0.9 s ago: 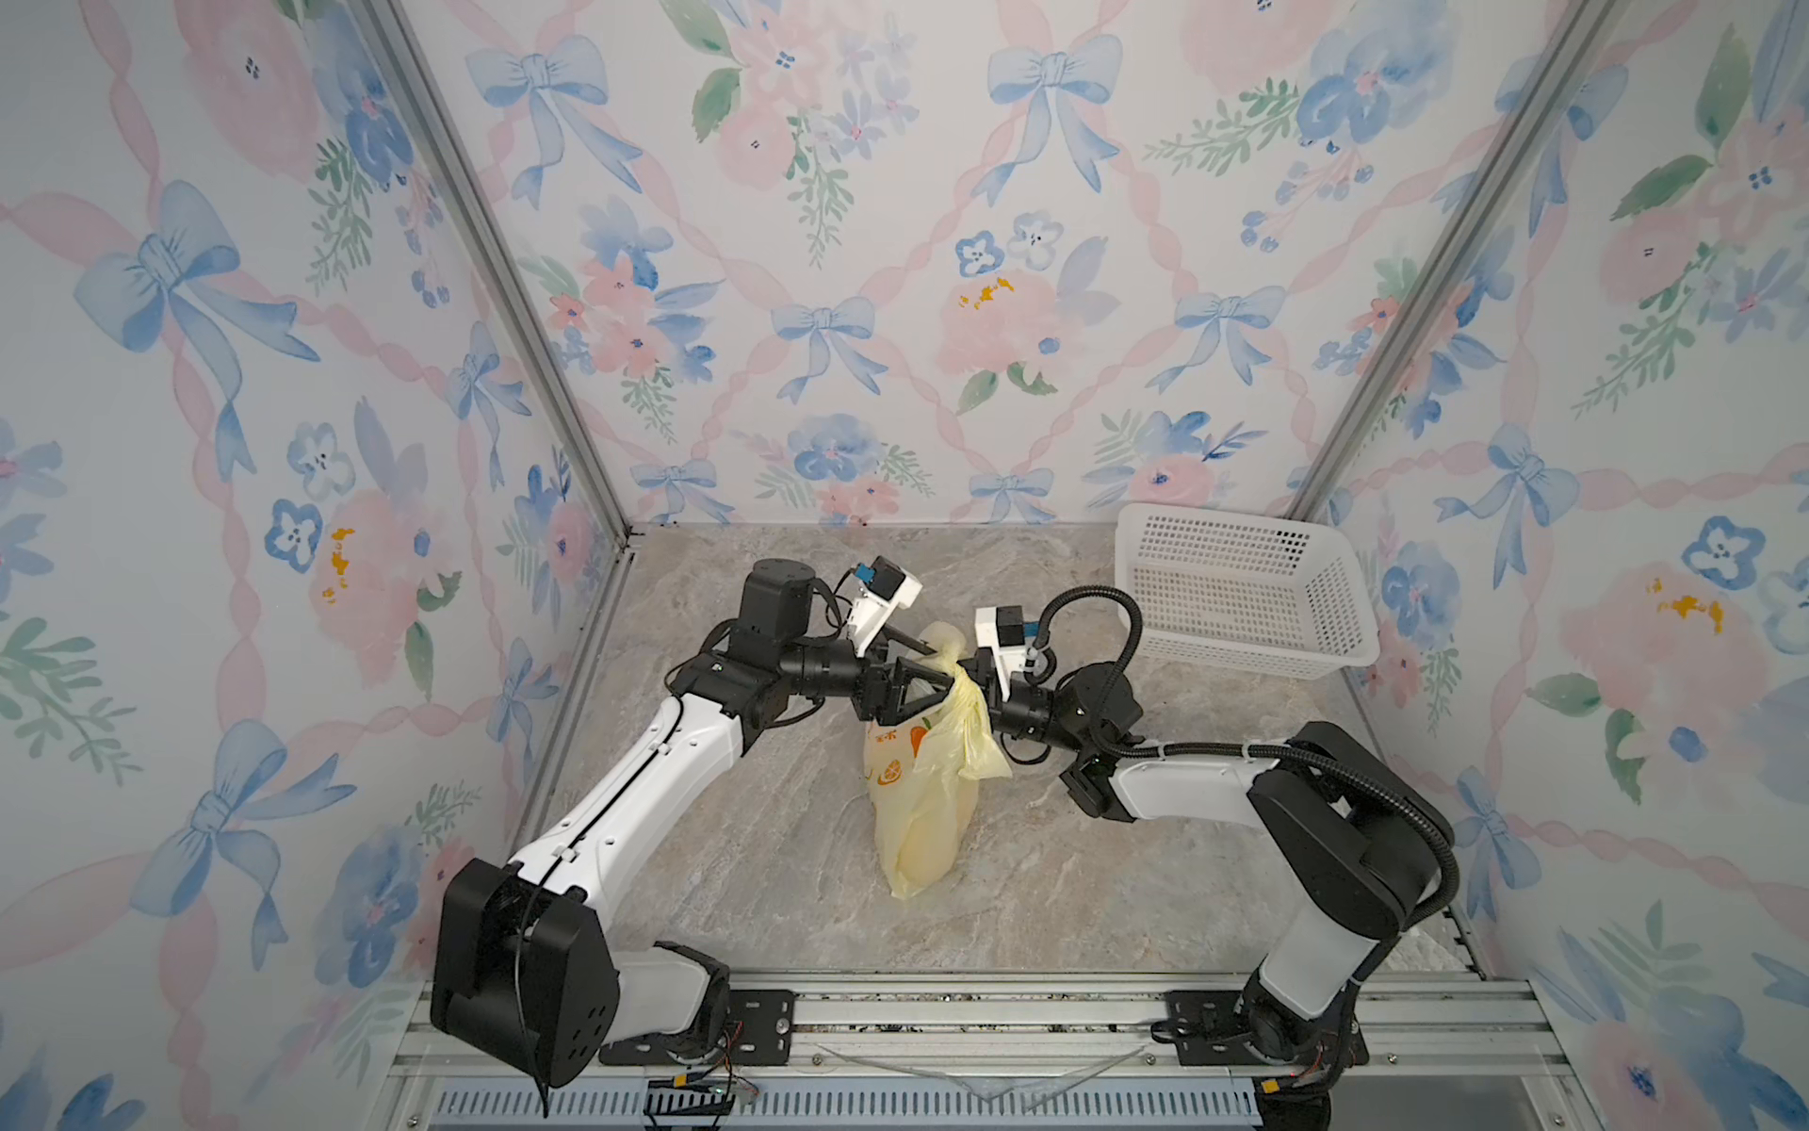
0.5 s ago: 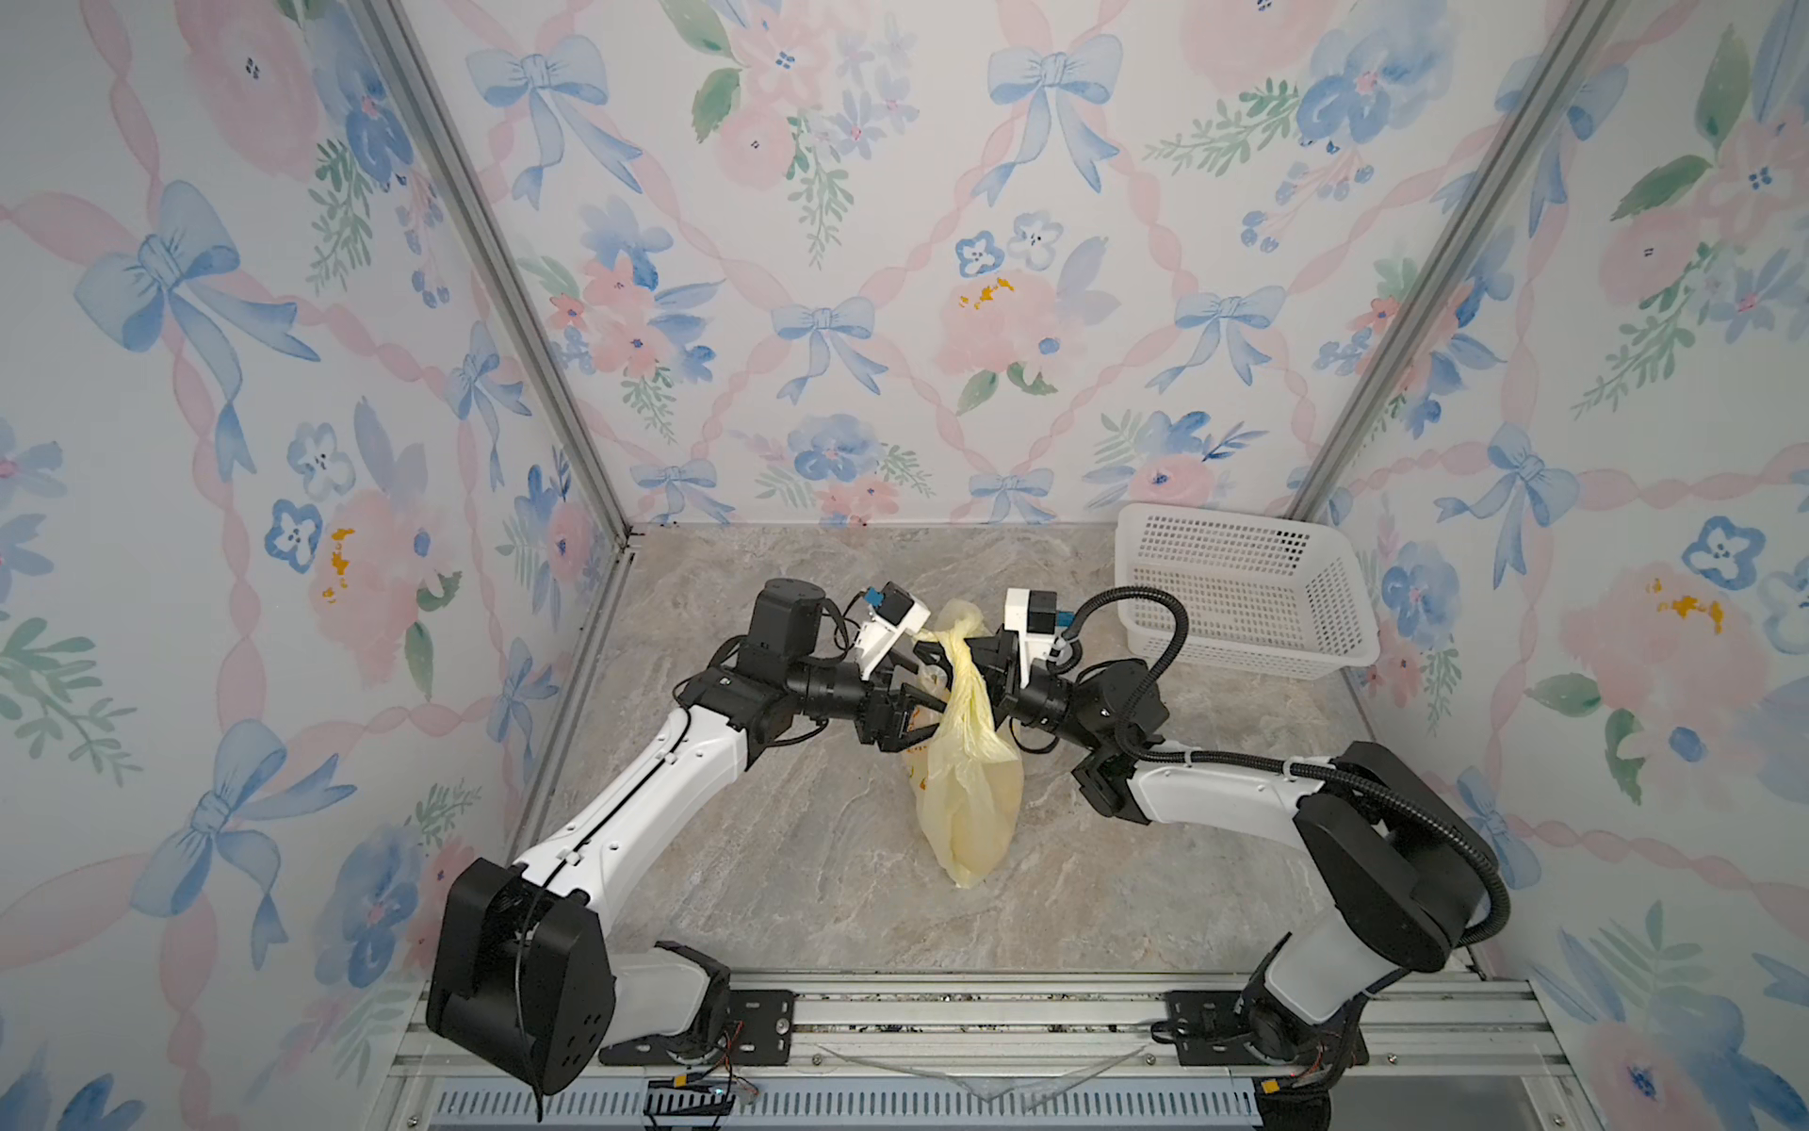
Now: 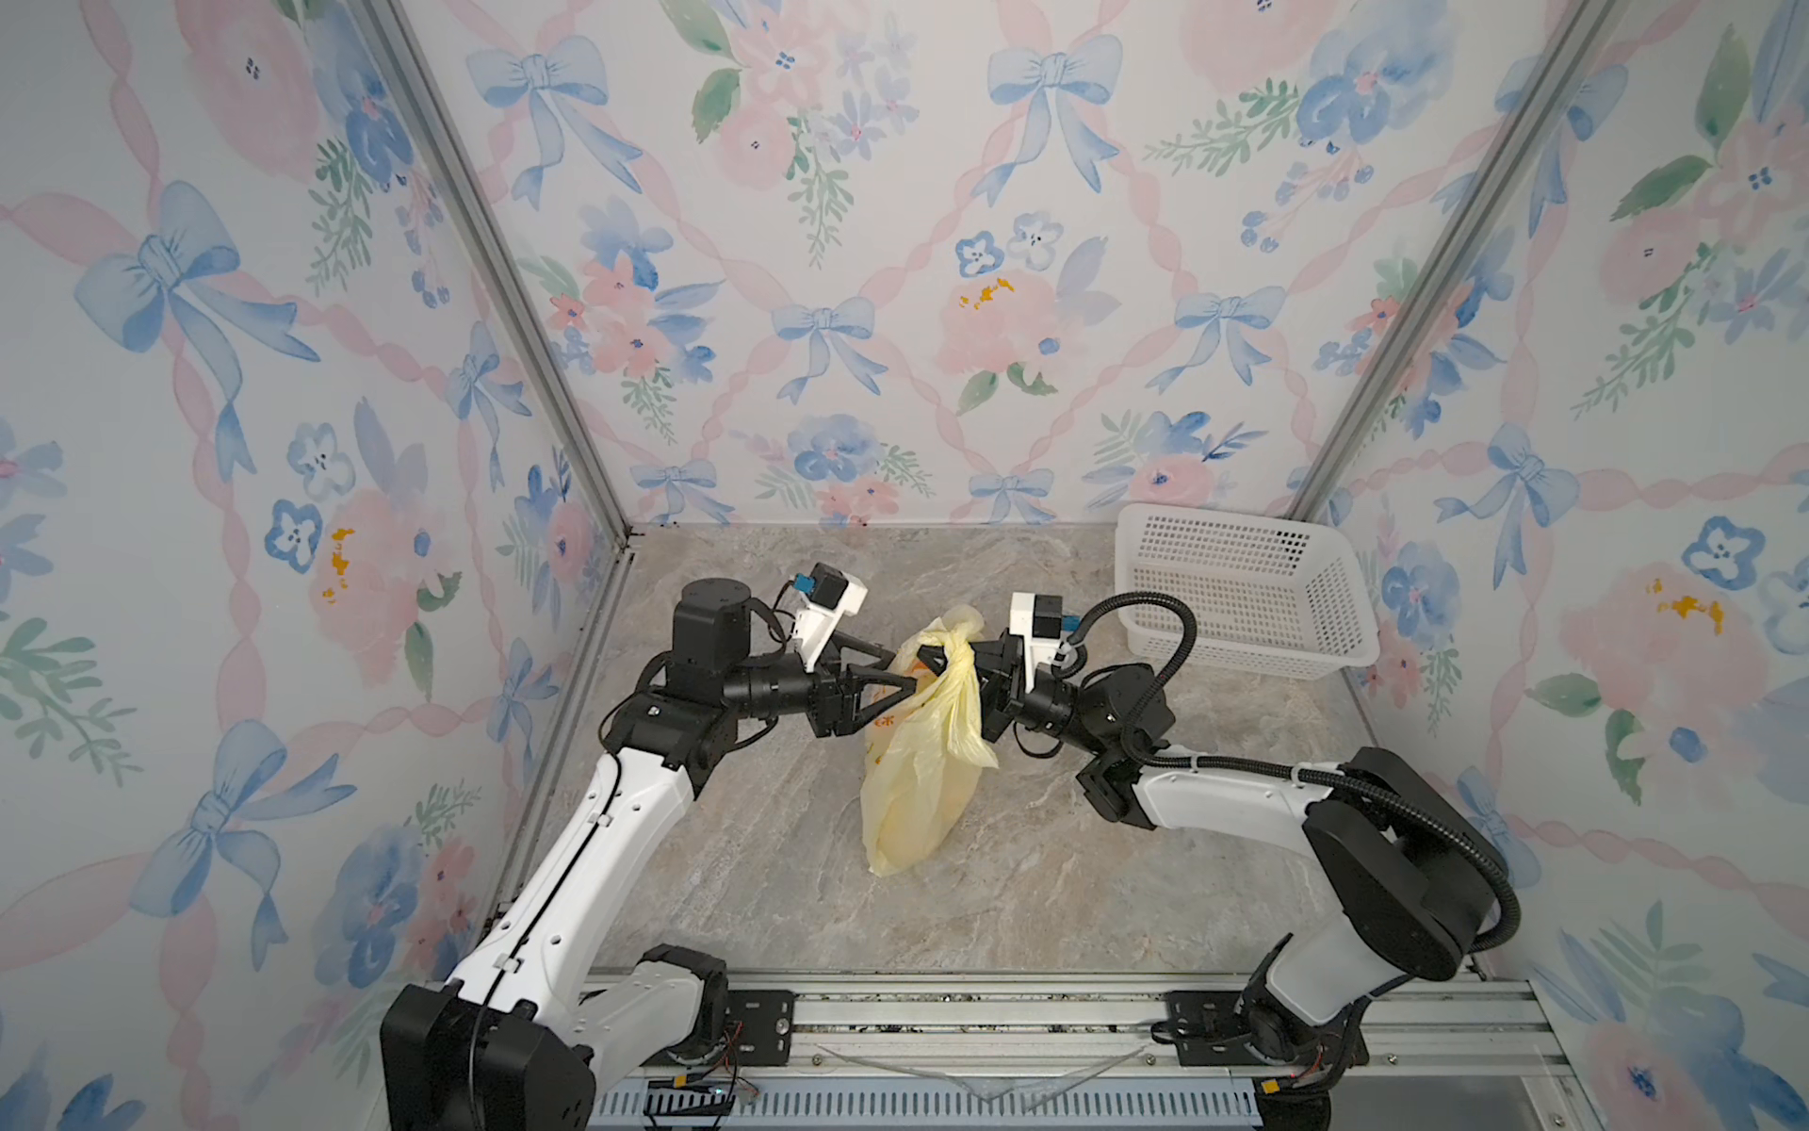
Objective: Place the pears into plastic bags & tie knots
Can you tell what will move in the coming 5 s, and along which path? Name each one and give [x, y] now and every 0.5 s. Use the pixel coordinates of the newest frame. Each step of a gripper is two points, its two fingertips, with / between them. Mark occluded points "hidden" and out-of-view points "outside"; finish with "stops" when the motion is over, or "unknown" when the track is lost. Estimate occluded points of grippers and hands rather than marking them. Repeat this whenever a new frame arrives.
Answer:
robot's left gripper: [894, 660]/[913, 685] [903, 644]/[914, 656] [924, 653]/[925, 654] [921, 649]/[922, 650] [914, 648]/[915, 649] [911, 632]/[912, 633] [931, 633]/[932, 633] [915, 628]/[943, 653] [924, 642]/[926, 643] [900, 633]/[901, 633] [809, 684]/[811, 684]
robot's right gripper: [923, 648]/[923, 647] [919, 661]/[919, 660] [916, 668]/[916, 667] [917, 681]/[919, 664] [965, 700]/[973, 678] [956, 695]/[980, 671] [916, 670]/[927, 665] [928, 665]/[929, 664] [954, 707]/[974, 697] [987, 739]/[987, 739] [1059, 800]/[1064, 800]

